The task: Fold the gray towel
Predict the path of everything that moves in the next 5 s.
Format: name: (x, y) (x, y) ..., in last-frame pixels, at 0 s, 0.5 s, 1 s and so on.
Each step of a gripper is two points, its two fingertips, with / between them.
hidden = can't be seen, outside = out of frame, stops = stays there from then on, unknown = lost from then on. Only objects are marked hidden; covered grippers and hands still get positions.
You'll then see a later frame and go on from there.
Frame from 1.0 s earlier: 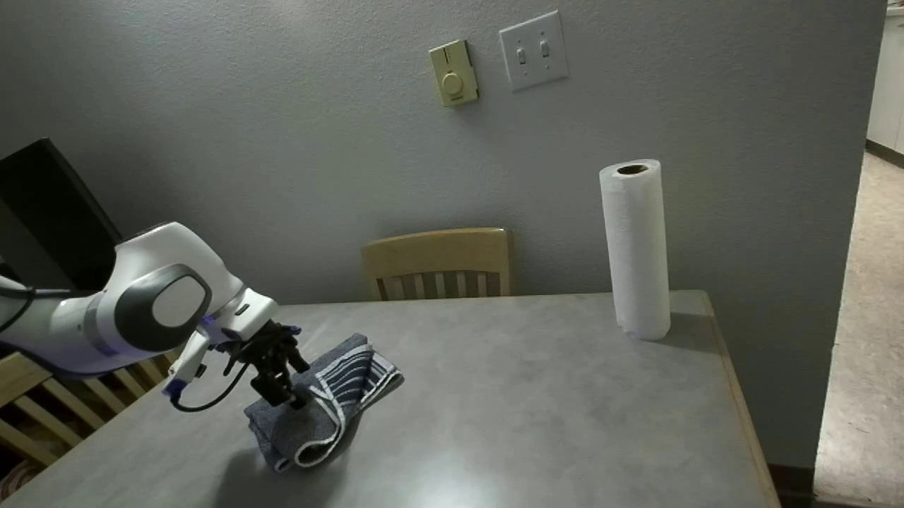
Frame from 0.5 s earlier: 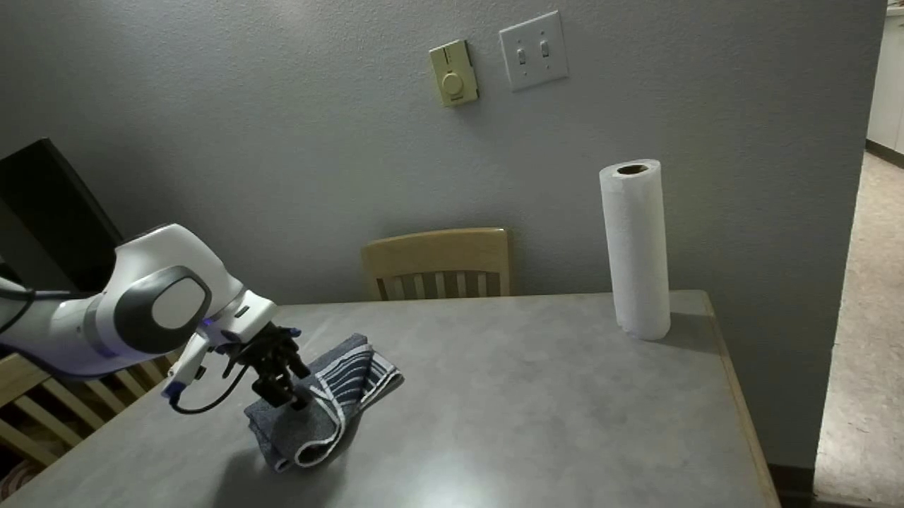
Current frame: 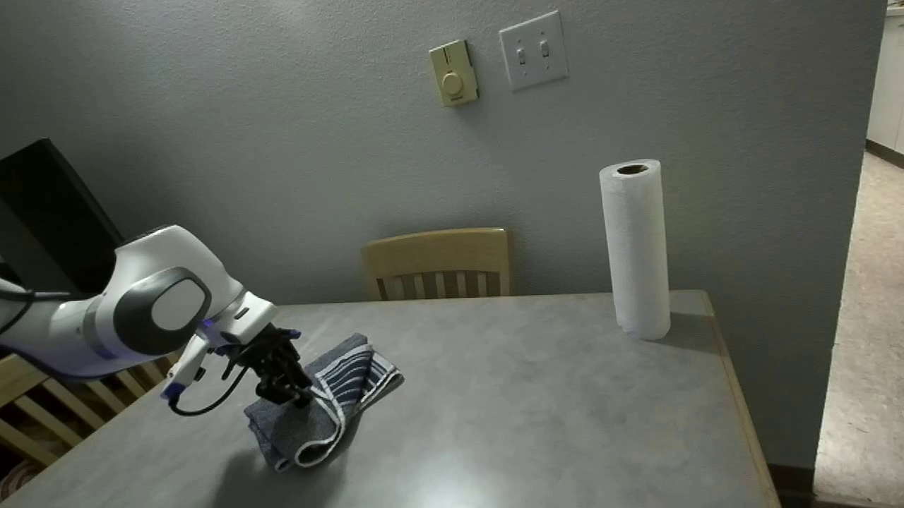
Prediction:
black robot gripper: (305, 402)/(311, 391) (304, 405)/(312, 379) (307, 404)/(314, 379) (310, 402)/(317, 380) (321, 397)/(325, 387) (326, 396)/(330, 388) (330, 395)/(334, 388) (334, 394)/(339, 388) (340, 380)/(345, 375) (355, 361)/(360, 357) (367, 360)/(371, 356)

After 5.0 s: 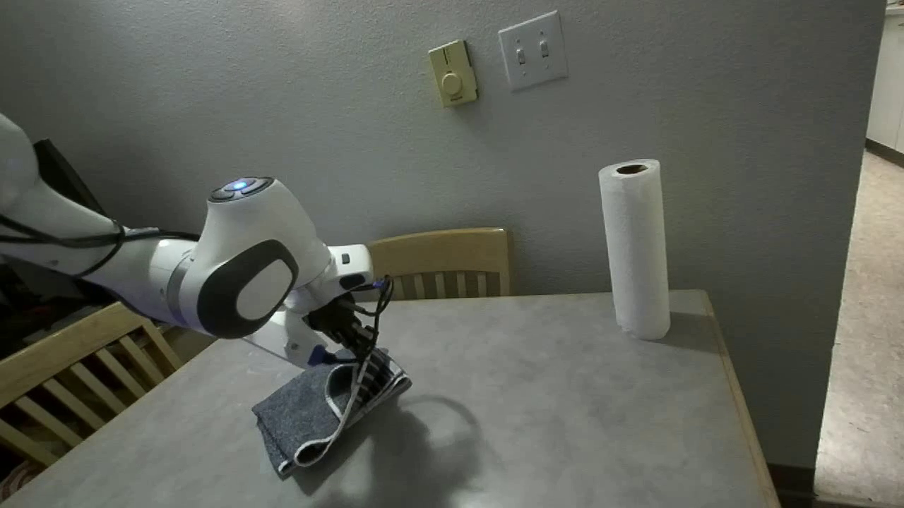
black robot gripper: (367, 360)/(371, 356) (383, 379)/(389, 374) (392, 386)/(402, 380) (371, 376)/(400, 371) (322, 350)/(358, 354) (324, 375)/(344, 372) (333, 401)/(342, 389) (365, 427)/(375, 403) (381, 433)/(388, 406) (357, 408)/(365, 389) (326, 370)/(335, 360)

